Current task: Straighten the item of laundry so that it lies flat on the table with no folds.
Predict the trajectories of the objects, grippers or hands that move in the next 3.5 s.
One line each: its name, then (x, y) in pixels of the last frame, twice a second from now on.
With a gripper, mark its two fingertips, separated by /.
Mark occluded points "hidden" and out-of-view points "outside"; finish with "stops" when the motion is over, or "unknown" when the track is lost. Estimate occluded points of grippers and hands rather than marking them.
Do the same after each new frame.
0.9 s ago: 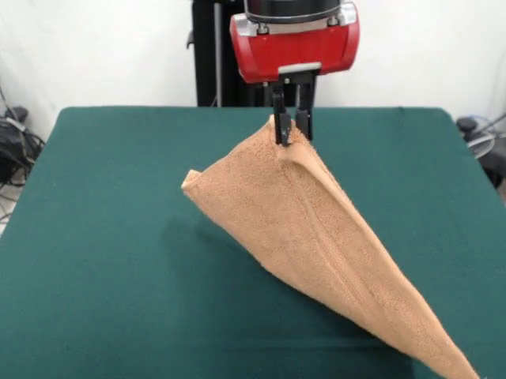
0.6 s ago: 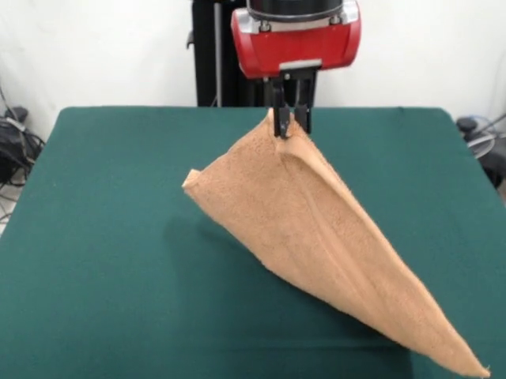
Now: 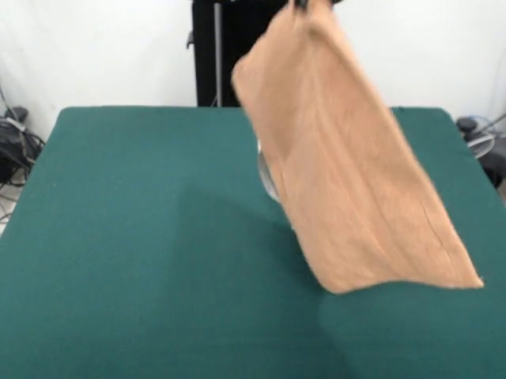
peach towel: (344, 164) (372, 71) (439, 32) (387, 67) (431, 162) (387, 170) (285, 201) (220, 229)
gripper: (320, 1)/(319, 1) outside outside outside outside outside (295, 50)/(295, 50) (159, 141)/(159, 141)

